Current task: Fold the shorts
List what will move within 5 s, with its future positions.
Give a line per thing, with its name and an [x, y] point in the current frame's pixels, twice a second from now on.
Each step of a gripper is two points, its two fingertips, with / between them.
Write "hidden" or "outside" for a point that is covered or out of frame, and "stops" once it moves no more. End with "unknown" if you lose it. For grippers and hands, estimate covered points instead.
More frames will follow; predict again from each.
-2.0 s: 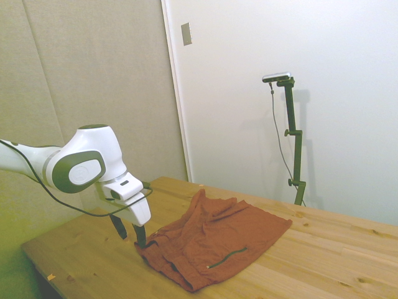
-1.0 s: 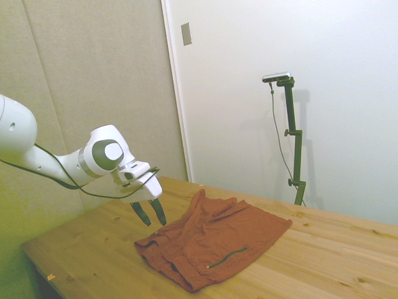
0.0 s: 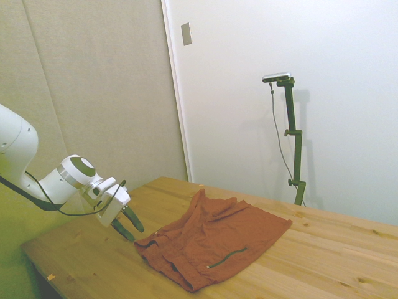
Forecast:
rust-orange shorts: [210, 239] [210, 239] [210, 239] [211, 239] [211, 239] [204, 240] [197, 242] [204, 244] [211, 248] stops
gripper: [141, 229]/[133, 238] [145, 235]/[137, 244] [147, 238]/[140, 246] [144, 243]/[139, 247] [140, 248]/[139, 248] [125, 234]/[125, 234] [123, 222]/[123, 222] [140, 219]/[140, 219] [171, 277]/[171, 277] [195, 290]/[192, 287] [193, 288]/[184, 278]

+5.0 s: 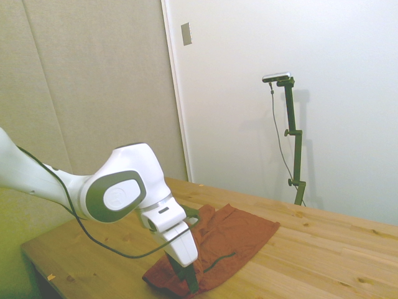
gripper: [193, 288]/[184, 278] [174, 235]/[160, 234] [156, 209]/[146, 220] [155, 207]/[144, 218] [156, 209]/[144, 219] [165, 212]/[153, 222] [176, 213]/[164, 223] [177, 214]/[166, 223] [172, 219]/[167, 224] [170, 223]/[169, 224] [176, 205]/[176, 205]

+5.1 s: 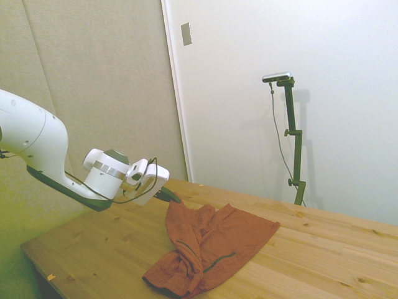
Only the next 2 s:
gripper: [179, 201]/[179, 201] [207, 186]/[207, 186] [240, 187]/[240, 187] [262, 198]/[261, 198] [230, 206]/[221, 207]

